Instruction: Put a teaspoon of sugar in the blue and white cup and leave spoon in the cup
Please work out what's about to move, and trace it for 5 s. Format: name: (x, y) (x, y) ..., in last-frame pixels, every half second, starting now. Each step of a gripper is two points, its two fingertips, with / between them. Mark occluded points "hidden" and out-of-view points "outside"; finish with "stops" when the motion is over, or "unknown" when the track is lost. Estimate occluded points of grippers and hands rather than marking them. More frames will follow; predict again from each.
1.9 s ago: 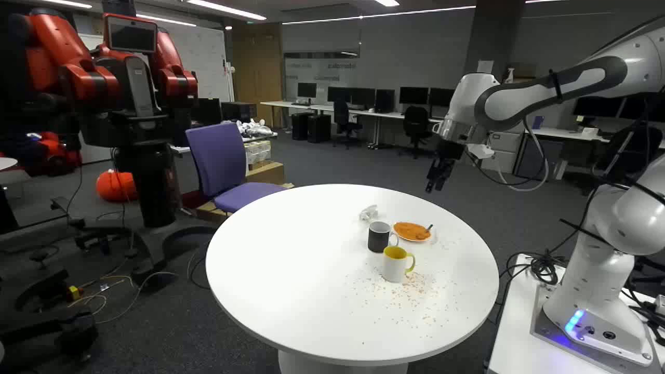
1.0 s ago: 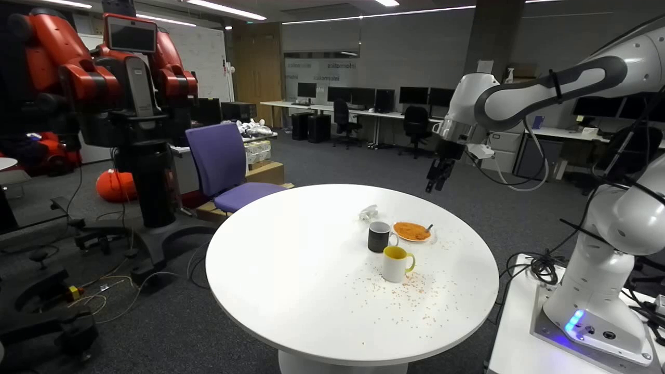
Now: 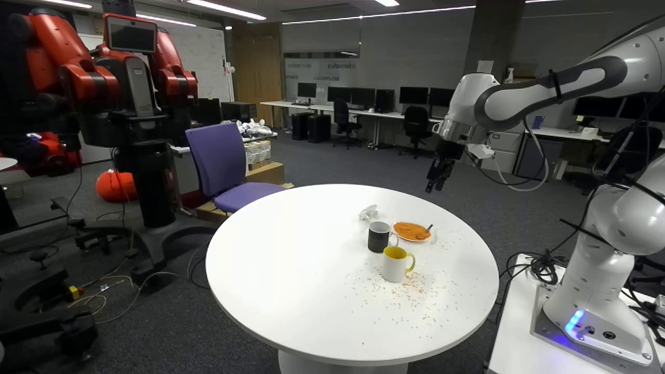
gripper: (436, 190)/(427, 194) (437, 189)/(429, 192) (449, 185)/(442, 185) (457, 189)/(451, 185) (465, 192)/(457, 186) (469, 182)/(463, 172) (468, 179)/(463, 168) (468, 184)/(464, 173) (463, 196)/(461, 185) (449, 201)/(447, 192) (449, 209)/(446, 198)

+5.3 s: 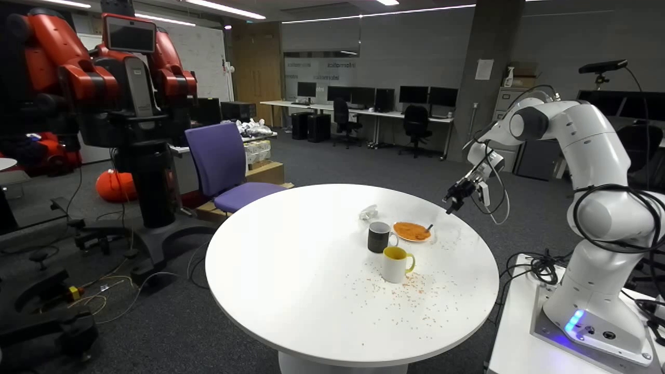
gripper: (448, 214)/(445, 203) (441, 219)/(438, 208) (441, 222)/(438, 212) (441, 225)/(436, 214) (438, 225)/(433, 216) (437, 229)/(433, 220) (436, 230)/(432, 221) (434, 229)/(431, 223) stops

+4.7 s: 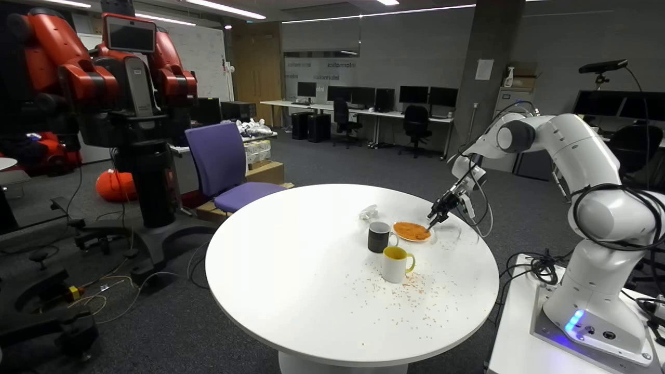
metal teaspoon: (425, 232) (425, 232) (425, 232) (425, 232) (425, 232) (425, 230) (424, 227) (422, 224) (420, 220) (417, 217) (424, 214)
gripper: (432, 226)/(428, 220) (432, 226)/(429, 220) (432, 227)/(428, 221) (432, 228)/(429, 223) (431, 227)/(430, 225) (430, 225)/(430, 224) (429, 221)/(429, 220) (426, 212)/(426, 212) (424, 208)/(423, 208) (419, 204)/(419, 204) (428, 200)/(427, 200)

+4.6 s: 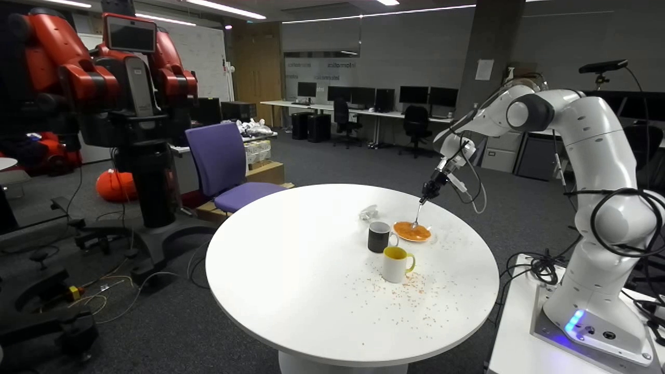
metal teaspoon: (417, 216) (426, 213) (436, 210) (439, 214) (440, 219) (442, 220) (439, 222) (435, 223) stops
gripper: (421, 205)/(421, 204) (428, 198)/(428, 198) (441, 198)/(440, 198) (448, 200)/(447, 200) (447, 208)/(447, 208) (448, 212)/(448, 211) (445, 214)/(444, 213) (440, 214)/(440, 214) stops

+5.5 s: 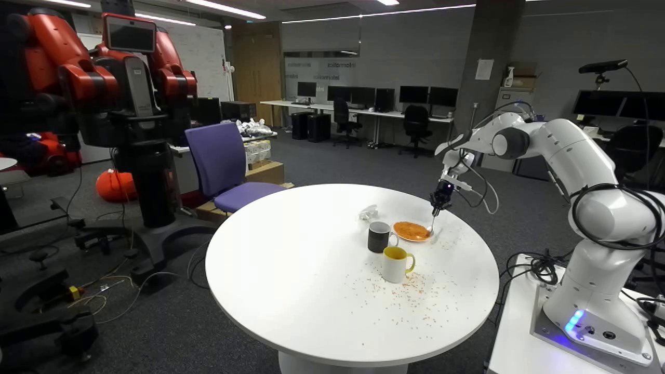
metal teaspoon: (431, 226) (430, 226) (429, 226) (426, 226) (423, 226) (421, 225) (418, 224) (417, 223) stops
gripper: (435, 217)/(435, 216) (433, 217)/(432, 216) (430, 216)/(429, 216) (425, 215)/(424, 215) (421, 216)/(420, 215) (418, 215)/(417, 215) (415, 213)/(415, 213) (414, 212)/(413, 211) stops

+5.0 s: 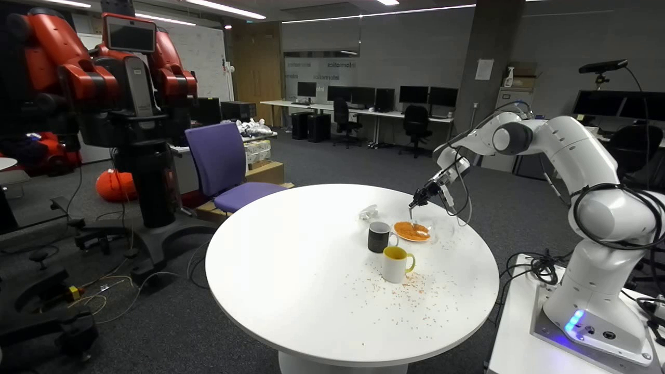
metal teaspoon: (412, 220) (410, 219) (410, 217) (413, 210) (415, 200) (413, 191) (408, 184) (401, 184) (394, 185) (390, 190) (390, 195)
gripper: (410, 209)/(409, 209) (407, 209)/(407, 208) (408, 207)/(408, 207) (412, 200)/(412, 200) (415, 191)/(415, 191) (413, 182)/(413, 181) (409, 174)/(409, 174) (403, 173)/(403, 172) (395, 175)/(395, 175) (390, 181)/(390, 180) (389, 186)/(389, 186)

